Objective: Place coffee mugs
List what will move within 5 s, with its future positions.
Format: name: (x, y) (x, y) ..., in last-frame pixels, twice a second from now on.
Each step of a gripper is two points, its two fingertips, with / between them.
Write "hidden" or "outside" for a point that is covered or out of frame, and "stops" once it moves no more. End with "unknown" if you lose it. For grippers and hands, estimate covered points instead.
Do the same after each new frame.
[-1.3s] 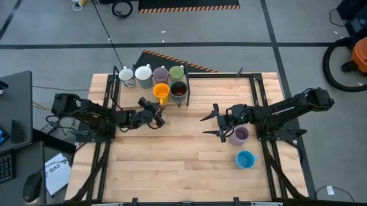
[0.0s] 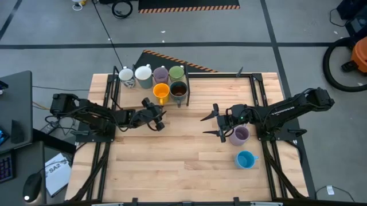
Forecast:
robot's left gripper: (164, 107)/(166, 111) (163, 105)/(166, 109) (163, 105)/(165, 109) (164, 105)/(167, 108) (160, 106)/(163, 109) (161, 104)/(164, 107) (163, 109)/(165, 113) (169, 122)/(171, 126) (169, 122)/(170, 126) (174, 131)/(174, 135) (176, 127)/(177, 131)
robot's right gripper: (202, 132)/(200, 121) (202, 132)/(200, 121) (202, 132)/(200, 121) (202, 132)/(200, 121) (202, 132)/(200, 121) (202, 132)/(200, 121) (203, 133)/(200, 121) (206, 133)/(205, 122) (217, 131)/(217, 120) (236, 130)/(236, 119) (251, 130)/(251, 119)

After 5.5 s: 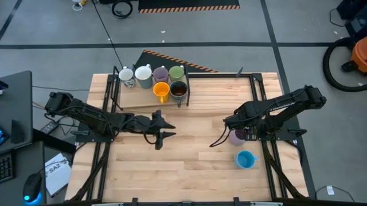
lavender ribbed mug: (239, 136) (238, 136) (235, 135) (231, 135) (222, 135) (221, 135) (221, 134) (219, 133) stops
robot's left gripper: (176, 128)/(176, 133) (176, 128)/(176, 133) (175, 129)/(175, 133) (175, 129)/(176, 133) (175, 129)/(176, 134) (176, 129)/(177, 134) (176, 130)/(177, 135) (176, 130)/(177, 135) (180, 130)/(181, 134) (189, 126)/(189, 130) (190, 130)/(191, 134)
robot's right gripper: (250, 130)/(250, 120) (248, 128)/(247, 117) (252, 134)/(251, 124) (243, 137)/(242, 128) (232, 139)/(230, 130) (239, 132)/(238, 123) (234, 125)/(234, 115) (221, 120)/(221, 111) (216, 119)/(215, 110) (224, 119)/(224, 110) (212, 120)/(212, 111)

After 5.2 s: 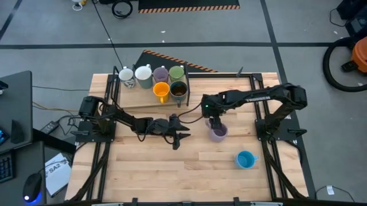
lavender ribbed mug: (217, 132) (218, 136) (218, 137) (218, 137) (218, 137) (218, 138) (212, 139) (196, 138) (179, 134) (163, 129) (170, 129)
robot's left gripper: (190, 130)/(191, 134) (190, 134)/(190, 138) (195, 133)/(195, 140) (205, 132)/(206, 139) (209, 134)/(210, 140) (209, 137)/(209, 138) (204, 140)/(204, 142) (186, 139)/(187, 140) (165, 132)/(166, 133) (159, 129)/(160, 130) (164, 127)/(165, 128)
robot's right gripper: (210, 121)/(210, 113) (207, 133)/(204, 125) (209, 124)/(208, 115) (218, 125)/(218, 115) (218, 129)/(217, 119) (218, 129)/(218, 119) (221, 127)/(221, 117) (221, 122)/(221, 112) (219, 121)/(220, 111) (218, 121)/(219, 111) (201, 134)/(200, 125)

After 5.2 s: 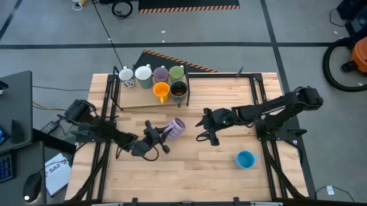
lavender ribbed mug: (174, 129) (185, 128) (188, 127) (190, 127) (197, 129) (200, 132) (201, 132) (205, 133) (204, 132) (200, 132) (191, 134)
robot's left gripper: (171, 127)/(172, 128) (182, 125)/(182, 126) (185, 123)/(185, 124) (186, 123)/(187, 125) (190, 127)/(191, 132) (196, 127)/(197, 133) (197, 127)/(198, 132) (199, 129)/(200, 132) (199, 131)/(199, 132) (195, 133)/(196, 134) (183, 134)/(184, 135)
robot's right gripper: (197, 136)/(196, 127) (196, 133)/(194, 123) (196, 133)/(194, 126) (198, 132)/(197, 131) (206, 134)/(205, 132) (212, 135)/(211, 134) (212, 136)/(211, 134) (214, 138)/(213, 136) (214, 137)/(211, 132) (218, 127)/(216, 119) (224, 125)/(224, 117)

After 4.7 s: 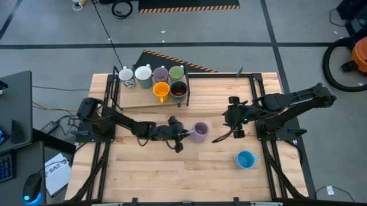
lavender ribbed mug: (198, 132) (187, 134) (178, 134) (175, 135) (175, 135) (175, 135) (175, 135) (174, 132) hidden hidden hidden
robot's left gripper: (190, 132)/(191, 134) (180, 134)/(180, 135) (170, 139)/(170, 140) (167, 139)/(170, 145) (172, 136)/(174, 144) (178, 134)/(178, 142) (176, 136)/(175, 143) (175, 137)/(175, 139) (173, 137)/(173, 137) (164, 132)/(164, 133) (154, 123)/(154, 123)
robot's right gripper: (223, 124)/(222, 115) (224, 126)/(223, 117) (219, 129)/(218, 121) (217, 131)/(216, 122) (216, 130)/(215, 122) (216, 130)/(215, 122) (214, 132)/(213, 124) stops

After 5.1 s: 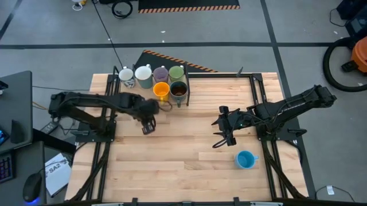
robot's left gripper: (152, 119)/(152, 120) (150, 104)/(150, 104) (148, 94)/(148, 94) (152, 95)/(152, 95) (151, 93)/(151, 94) (149, 93)/(151, 95) (149, 88)/(151, 90) (161, 98)/(162, 101) (171, 109)/(171, 113) stops
robot's right gripper: (213, 133)/(212, 125) (212, 133)/(211, 124) (212, 132)/(211, 124) (212, 132)/(211, 124) (212, 132)/(211, 124) (212, 132)/(210, 124) (211, 132)/(210, 124) (218, 135)/(216, 126) (235, 148)/(231, 140) (240, 155)/(237, 148) (240, 155)/(238, 151)

